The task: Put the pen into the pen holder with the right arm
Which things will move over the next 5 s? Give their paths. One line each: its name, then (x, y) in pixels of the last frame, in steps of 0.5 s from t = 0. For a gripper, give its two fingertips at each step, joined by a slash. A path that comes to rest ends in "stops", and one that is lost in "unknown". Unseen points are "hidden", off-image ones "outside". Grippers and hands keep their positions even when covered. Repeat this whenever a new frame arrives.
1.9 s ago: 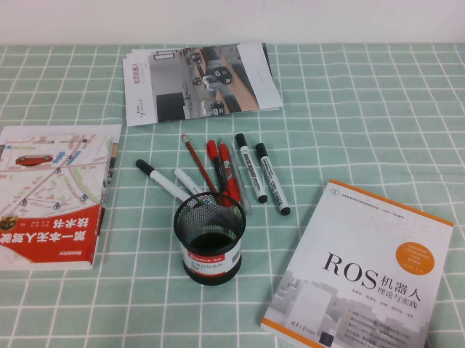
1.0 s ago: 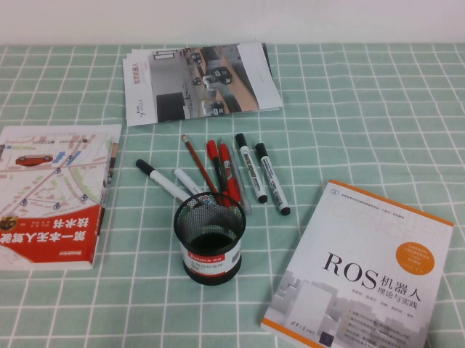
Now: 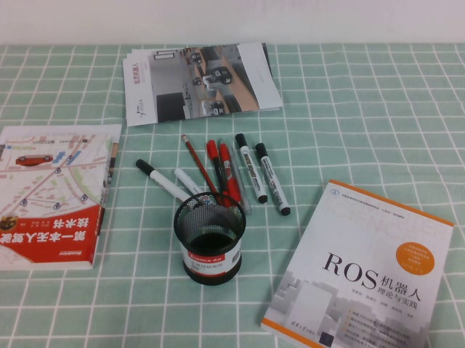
robot's right gripper: outside outside (455, 206)/(455, 206) (341, 147)/(341, 147) (217, 135)/(217, 135) (155, 170)/(165, 161) (148, 186)/(158, 177) (152, 188)/(161, 178) (156, 194)/(166, 184) (158, 176)/(168, 166) (164, 183)/(173, 173)

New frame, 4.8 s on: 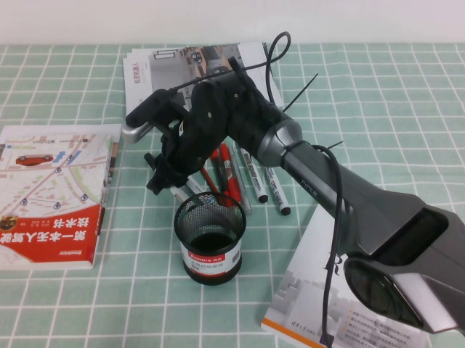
white marker with black cap: (173, 186) (173, 186) (173, 185) (167, 151) (159, 83) (183, 87) (207, 92) (221, 107) (199, 165) (190, 198) (203, 209)
robot's right gripper: (164, 181)/(173, 171) (168, 191)/(177, 181) (174, 191)/(179, 185) (172, 190)/(177, 185) (154, 70)/(163, 63) (183, 54)/(192, 46) (234, 79)/(245, 73) (208, 133)/(219, 124) (197, 180)/(206, 172) (187, 209)/(195, 202) (185, 208)/(203, 193)

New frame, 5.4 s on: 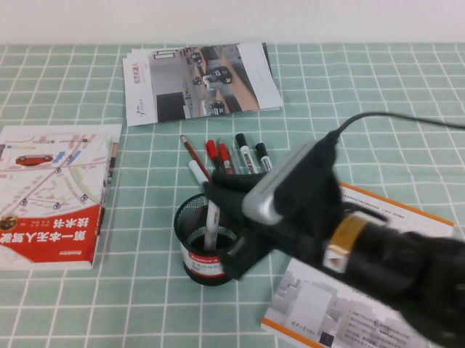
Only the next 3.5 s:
robot's right gripper: (206, 185)/(212, 180) (340, 262)/(340, 262) (388, 337)/(388, 337) outside outside outside stops

